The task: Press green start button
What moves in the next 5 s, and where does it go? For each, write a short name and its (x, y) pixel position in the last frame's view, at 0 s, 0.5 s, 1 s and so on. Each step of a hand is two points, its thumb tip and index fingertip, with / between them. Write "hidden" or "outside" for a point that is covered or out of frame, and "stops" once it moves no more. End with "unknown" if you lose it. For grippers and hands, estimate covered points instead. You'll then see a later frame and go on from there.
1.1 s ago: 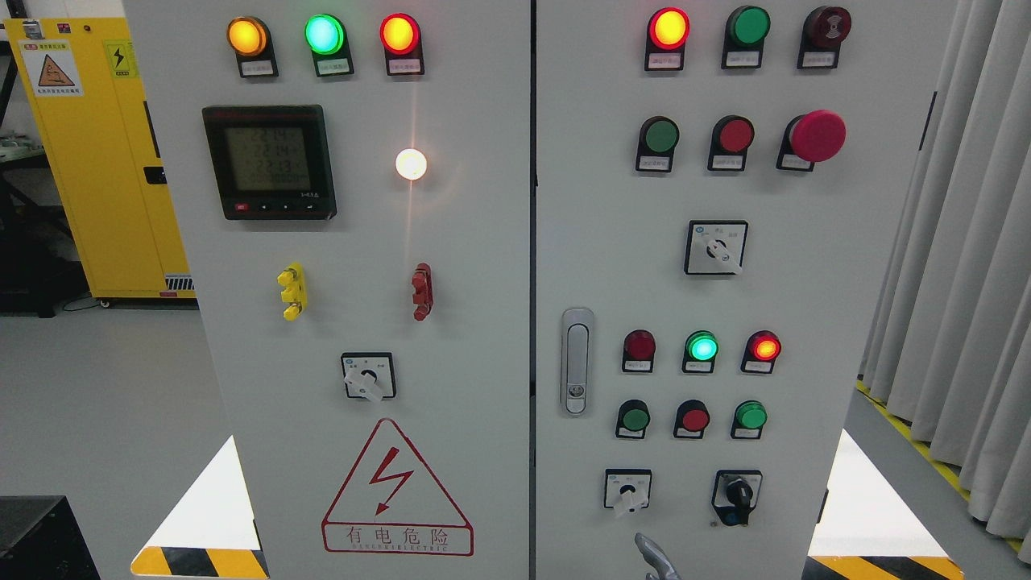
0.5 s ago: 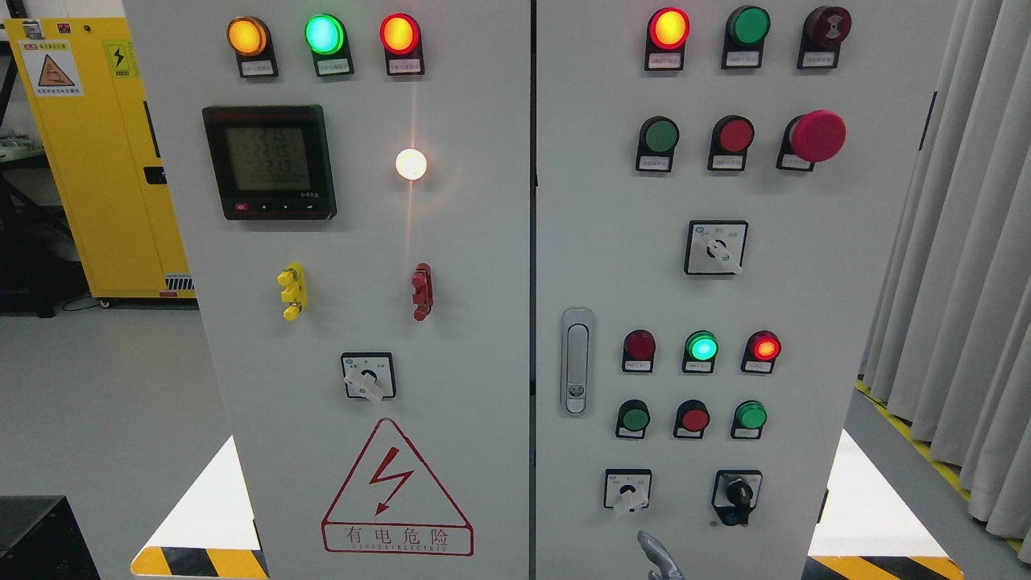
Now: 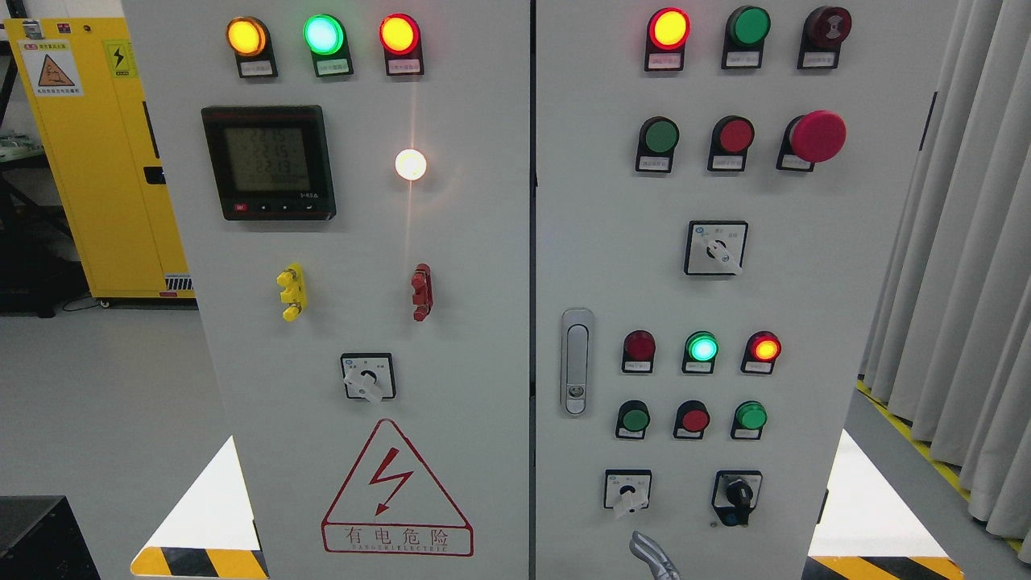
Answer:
five-fingered robot hand: (631, 578)/(635, 533) (641, 578)/(638, 506) (652, 551)/(648, 474) (662, 524)/(659, 443) (644, 507)/(636, 432) (638, 504)/(628, 429) (639, 500)/(630, 427) (642, 496)/(633, 423) (644, 491)/(635, 420) stops

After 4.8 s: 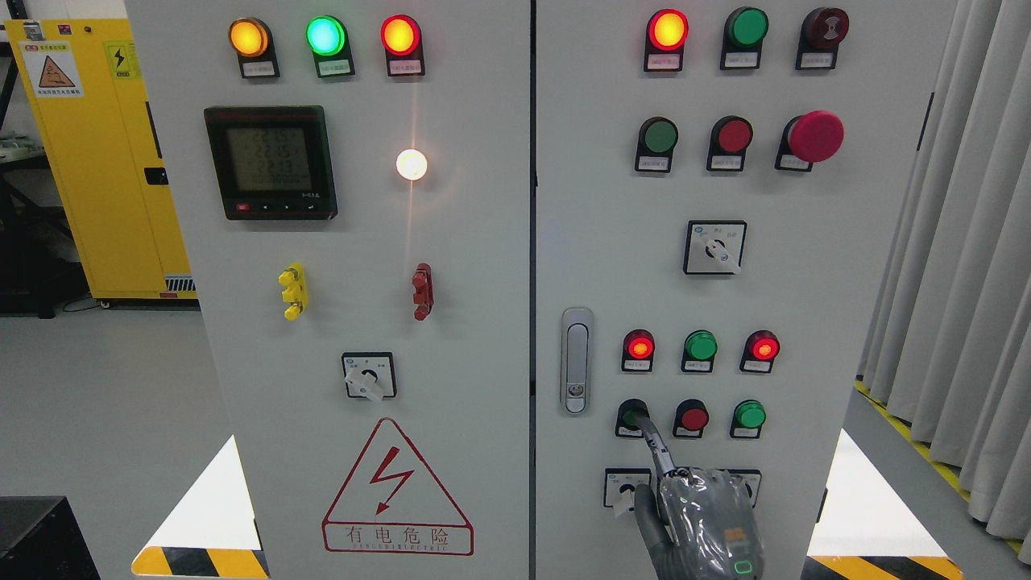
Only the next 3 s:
five-fingered robot hand: (643, 485)/(636, 416) (644, 491)/(640, 420) (641, 496)/(639, 421) (632, 512)/(638, 438) (625, 545)/(638, 466) (614, 562)/(645, 470) (607, 565)/(648, 464)

